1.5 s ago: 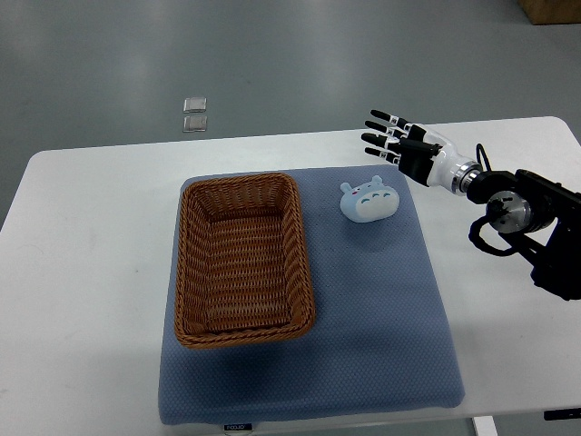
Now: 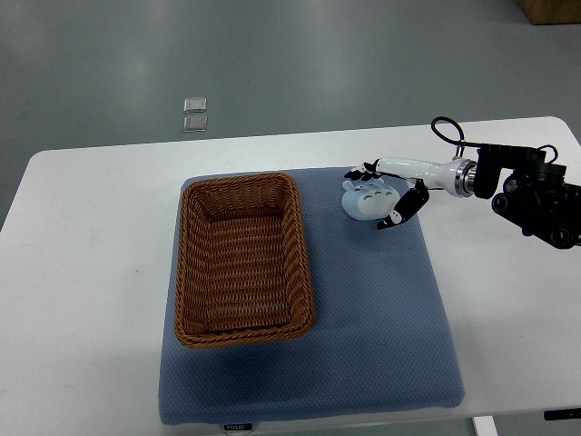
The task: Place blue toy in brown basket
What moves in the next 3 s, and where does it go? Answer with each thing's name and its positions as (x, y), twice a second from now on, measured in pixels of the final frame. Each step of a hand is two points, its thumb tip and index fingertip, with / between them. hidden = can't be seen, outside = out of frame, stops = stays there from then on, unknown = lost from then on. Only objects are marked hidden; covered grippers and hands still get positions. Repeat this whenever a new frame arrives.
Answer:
blue plush toy: (369, 202) (364, 196) (358, 191) (288, 177) (243, 221) (235, 244) (232, 246)
five-fingered robot hand: (379, 226)/(346, 176) (371, 214)/(348, 176) (363, 201)/(350, 175) (296, 187)/(280, 158) (253, 233)/(227, 205) (262, 226)/(228, 174) (299, 168)/(295, 145)

